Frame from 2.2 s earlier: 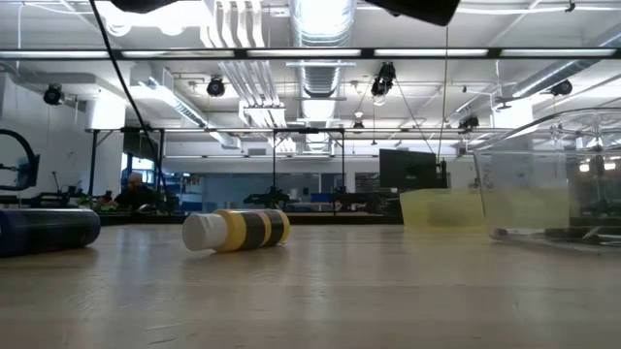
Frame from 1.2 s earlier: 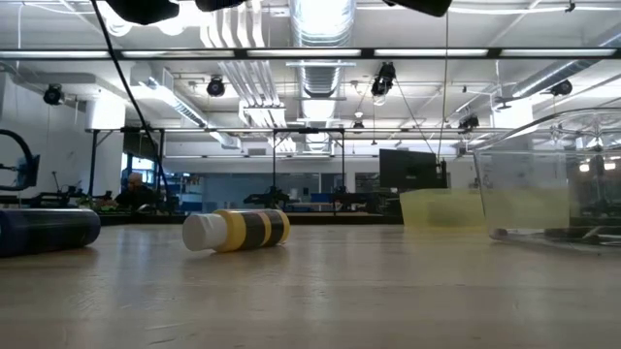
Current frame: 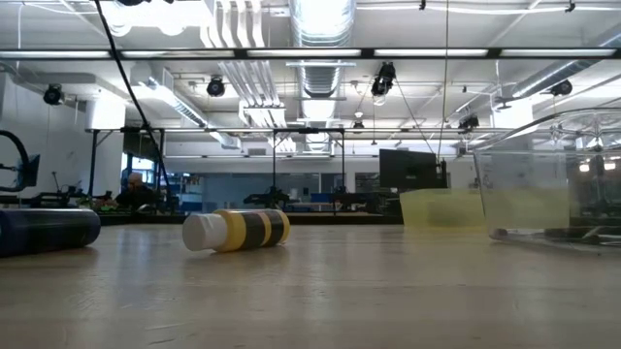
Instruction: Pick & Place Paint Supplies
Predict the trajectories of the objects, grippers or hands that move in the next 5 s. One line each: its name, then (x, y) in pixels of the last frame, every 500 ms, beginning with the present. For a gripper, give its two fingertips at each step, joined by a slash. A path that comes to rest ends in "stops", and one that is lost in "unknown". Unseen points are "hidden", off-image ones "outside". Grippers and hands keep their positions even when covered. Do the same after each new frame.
dark green paint bottle with red label: hidden hidden hidden hidden hidden hidden hidden (354, 5) (335, 19) (327, 20) (327, 21)

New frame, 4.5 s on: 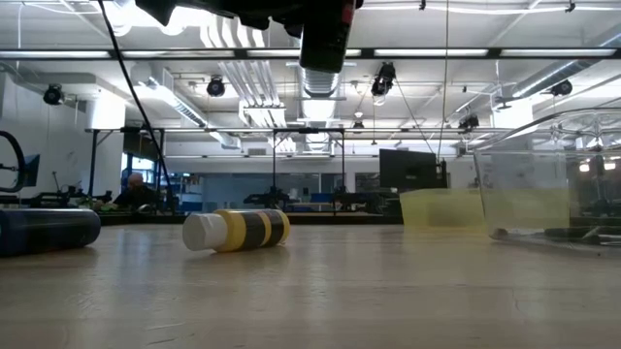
dark green paint bottle with red label: (327, 20) (327, 21) (326, 20) (382, 14) (446, 9) hidden hidden hidden hidden hidden hidden
robot's left gripper: outside outside outside (367, 25)/(357, 22) (366, 41)/(356, 49) (369, 36)/(356, 39) (371, 29)/(355, 25) (360, 55)/(343, 53) (357, 60)/(339, 57) stops

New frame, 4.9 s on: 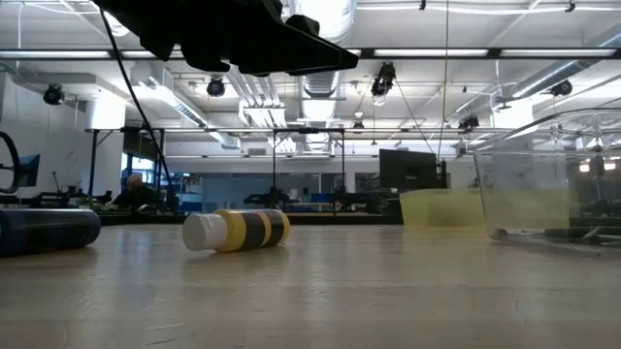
robot's left gripper: (356, 61)/(338, 58) (356, 61)/(338, 58) (356, 62)/(338, 59) (356, 62)/(338, 58) (356, 63)/(338, 59) (355, 64)/(337, 61) (278, 76)/(246, 66) (182, 109)/(139, 91) (142, 158)/(93, 160) (117, 205)/(60, 215) (126, 208)/(71, 220)

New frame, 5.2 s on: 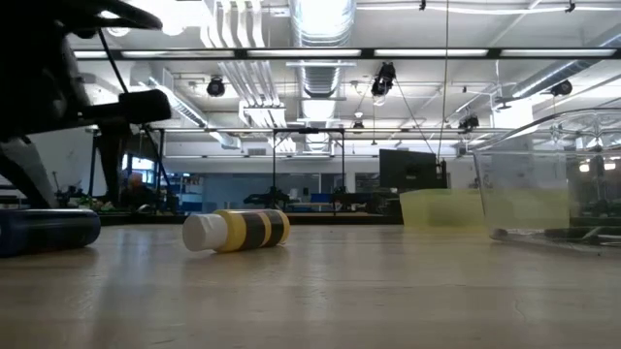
dark blue paint bottle with white cap: (37, 233) (42, 233) (41, 234) (38, 234) (37, 234) (36, 234) (37, 234) (32, 234) (10, 236) (2, 237) (23, 235)
robot's left gripper: (115, 206)/(57, 219) (117, 217)/(55, 233) (118, 221)/(92, 229) (151, 200)/(132, 206) (171, 147)/(151, 157) (192, 130)/(133, 158) (169, 153)/(97, 184) (100, 199)/(26, 218) (87, 241)/(25, 246) (115, 228)/(34, 248) (147, 153)/(76, 177)

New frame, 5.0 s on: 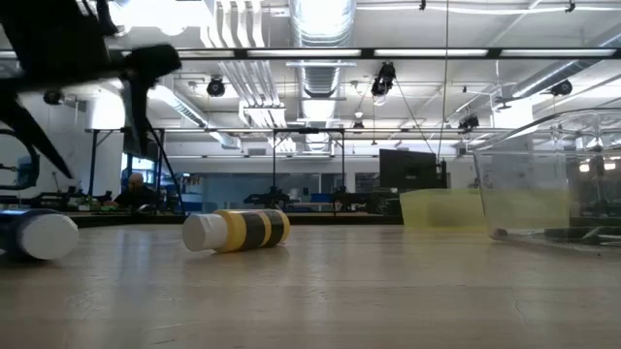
dark blue paint bottle with white cap: (23, 235) (8, 237) (18, 236) (78, 214) (194, 160) (289, 65) (292, 58) (292, 58) (291, 58) (291, 59) (304, 53)
robot's left gripper: (147, 153)/(76, 177) (78, 165)/outside (43, 230)/outside (64, 244)/(17, 255) (194, 178)/(173, 193) (279, 99)/(271, 109) (283, 92)/(276, 101) (283, 91)/(276, 100) (283, 91)/(276, 100) (283, 92)/(276, 101) (281, 72)/(280, 89)
robot's right gripper: outside outside outside outside outside outside outside (302, 35)/(306, 18) (305, 40)/(308, 23) (306, 37)/(308, 28) (336, 40)/(339, 32)

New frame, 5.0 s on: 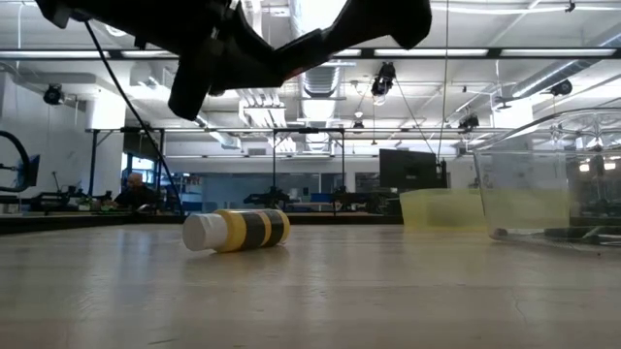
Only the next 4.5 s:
dark blue paint bottle with white cap: (304, 53) (314, 40) (325, 23) (364, 7) (409, 20) (448, 45) (507, 45) (570, 38) hidden hidden
robot's left gripper: (281, 72)/(280, 89) (294, 64)/(290, 79) (282, 82)/(280, 101) (268, 76)/(276, 107) (274, 39)/(286, 52) (284, 32)/(291, 36) (282, 30)/(288, 34) (274, 59)/(273, 62) (275, 64)/(266, 64) (274, 65)/(266, 64)
robot's right gripper: (336, 40)/(339, 32) (351, 15)/(353, 9) (357, 11)/(359, 5) outside outside (471, 24)/(466, 26) (540, 19)/(531, 26) (591, 2)/(580, 13) outside outside

